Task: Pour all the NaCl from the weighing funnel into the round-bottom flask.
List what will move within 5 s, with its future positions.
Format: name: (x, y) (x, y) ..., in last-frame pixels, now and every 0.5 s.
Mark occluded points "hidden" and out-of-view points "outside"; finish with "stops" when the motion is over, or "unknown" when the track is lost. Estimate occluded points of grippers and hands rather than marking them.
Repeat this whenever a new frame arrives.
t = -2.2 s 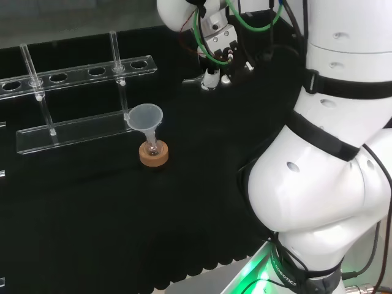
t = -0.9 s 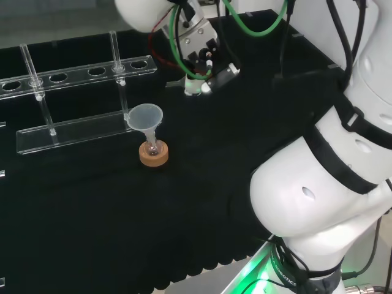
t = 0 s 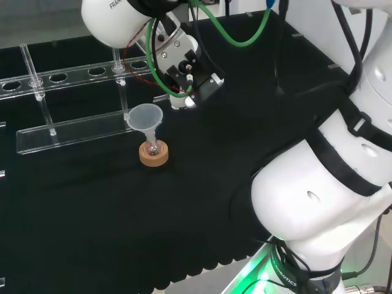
clear glass weighing funnel: (171, 96) (169, 99) (166, 101) (162, 102) (157, 103) (156, 104) (158, 102) (156, 106) (155, 107) stops
robot's hand: (186, 94) (182, 96) (182, 97) (180, 97) (173, 96) (175, 96) (179, 94) (176, 96) (177, 95) (176, 93) (177, 91)

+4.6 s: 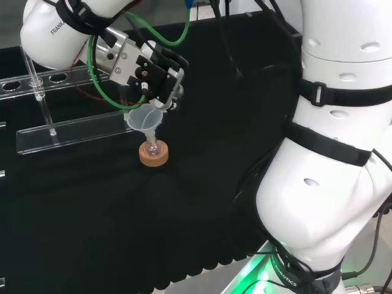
clear glass weighing funnel: (154, 108) (154, 108) (153, 108) (151, 109) (150, 108) (150, 107) (149, 107) (148, 107) (150, 106) (154, 102) (156, 97)
robot's hand: (176, 93) (177, 91) (175, 90) (171, 89) (172, 88) (170, 88) (169, 87) (168, 87) (170, 87) (174, 88) (176, 86)

